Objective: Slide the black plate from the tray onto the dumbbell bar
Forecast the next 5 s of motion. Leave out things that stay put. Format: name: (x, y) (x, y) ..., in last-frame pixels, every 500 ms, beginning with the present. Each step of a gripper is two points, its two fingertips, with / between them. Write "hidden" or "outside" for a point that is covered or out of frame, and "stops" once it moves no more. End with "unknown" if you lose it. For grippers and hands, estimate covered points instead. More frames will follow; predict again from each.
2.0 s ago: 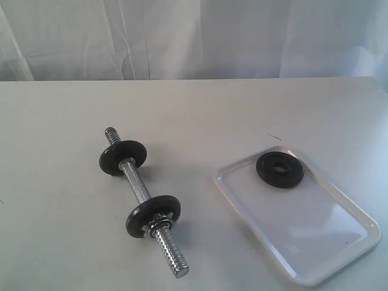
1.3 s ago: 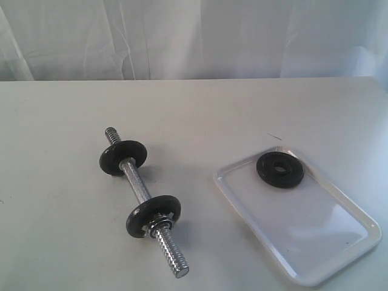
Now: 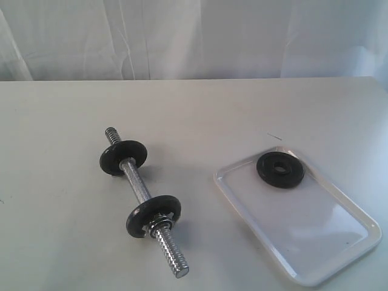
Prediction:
robot's left gripper: outside outside outside outside outside outside outside outside (106, 163)/(109, 163) (116, 167)/(142, 159) (113, 185)/(151, 170)

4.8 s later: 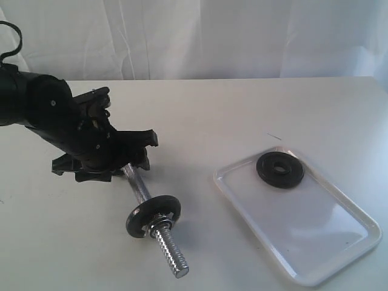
chrome dumbbell with black plates: (141, 192) (141, 192) (140, 193) (130, 198) (112, 207) (104, 214) (100, 229) (98, 236) (100, 237) (105, 236) (104, 237)
robot's left gripper: (111, 179)/(150, 163) (120, 187)/(156, 170) (125, 187)/(155, 172) (131, 185)/(149, 178) (120, 190)/(138, 190) (117, 191)/(134, 196) (128, 212)/(139, 226) (123, 222)/(133, 237) (126, 225)/(135, 241) (128, 215)/(138, 232) (128, 215)/(138, 232)

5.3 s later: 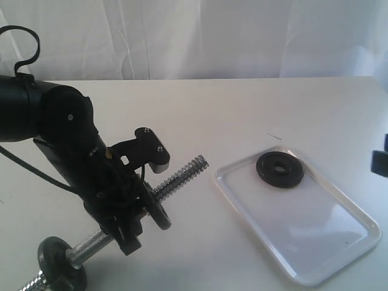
black weight plate: (280, 170) (280, 170) (280, 170) (280, 170) (279, 170) (278, 171) (276, 171) (275, 172) (277, 175) (287, 178) (293, 163)
robot's right gripper: outside (283, 115)/(283, 115) (253, 151)/(280, 137) (250, 146)/(298, 134) (257, 176)/(304, 165) (250, 179)/(297, 172) (251, 185)/(297, 175) (254, 186)/(297, 177) (257, 189)/(300, 180) (261, 185)/(306, 175) (261, 166)/(310, 158)

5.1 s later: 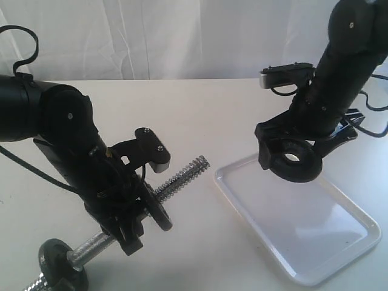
chrome dumbbell with black plates: (105, 238) (105, 238) (106, 241) (108, 245) stops
black weight plate: (295, 160) (281, 164) (262, 155) (250, 151) (242, 153) (235, 157) (229, 162) (225, 164) (223, 167) (221, 169) (218, 171)
robot's left gripper: (130, 217)/(140, 234) (130, 217)/(140, 234) (131, 220)/(140, 237) (134, 225)/(141, 243) (138, 230)/(144, 249) (138, 230)/(144, 249) (138, 230)/(145, 249) (138, 230)/(145, 249) (138, 228)/(144, 247) (136, 229)/(143, 247) (133, 225)/(142, 243)
robot's right gripper: (263, 164)/(314, 155) (250, 157)/(293, 165) (238, 150)/(270, 165) (229, 136)/(258, 154) (222, 146)/(249, 169) (208, 152)/(237, 174) (206, 149)/(235, 172) (205, 152)/(233, 177) (205, 150)/(233, 175) (193, 160)/(225, 181) (193, 161)/(224, 182)

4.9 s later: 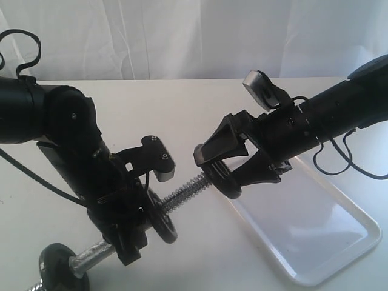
chrome dumbbell with black plates: (108, 246) (107, 244) (110, 246) (114, 242) (115, 241) (115, 241) (115, 242) (114, 242) (113, 243) stops
black weight plate: (218, 171) (218, 171) (217, 172) (210, 171) (202, 175) (196, 181) (190, 189) (183, 197) (181, 201) (174, 205) (173, 208)
robot's left gripper: (134, 226)/(142, 244) (133, 224)/(142, 241) (138, 230)/(146, 248) (142, 220)/(150, 238) (142, 221)/(150, 239) (143, 220)/(151, 238) (142, 221)/(150, 239) (142, 221)/(150, 240) stops
robot's right gripper: (193, 161)/(224, 182) (193, 161)/(224, 182) (193, 162)/(225, 183) (187, 156)/(217, 181) (176, 164)/(208, 186) (168, 171)/(201, 190) (159, 182)/(195, 198) (159, 182)/(195, 197) (159, 183)/(197, 198) (178, 161)/(211, 183) (208, 136)/(231, 157)

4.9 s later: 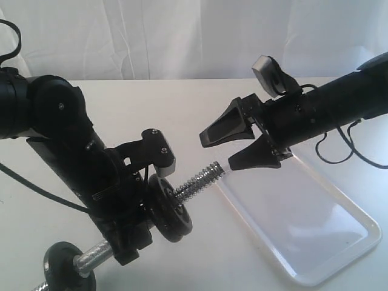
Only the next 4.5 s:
chrome dumbbell with black plates: (113, 244) (112, 252) (114, 256) (115, 256) (115, 256) (113, 251) (117, 250) (121, 248) (139, 242) (160, 235)
black weight plate: (173, 206) (172, 217) (179, 232) (179, 232) (179, 232) (177, 227) (176, 218) (174, 209) (183, 197) (194, 183)
robot's left gripper: (140, 223)/(148, 242) (139, 234)/(147, 253) (142, 245)/(150, 262) (142, 246)/(150, 263) (133, 236)/(148, 265) (125, 237)/(140, 268) (121, 250)/(133, 265) (123, 246)/(137, 259) (139, 241)/(156, 251) (162, 232)/(181, 236)
robot's right gripper: (199, 142)/(226, 166) (229, 140)/(230, 141) (229, 139)/(229, 139) (229, 139)/(229, 139) (229, 139)/(229, 139) (229, 139)/(229, 139) (226, 133)/(226, 133) (223, 122)/(223, 122) stops

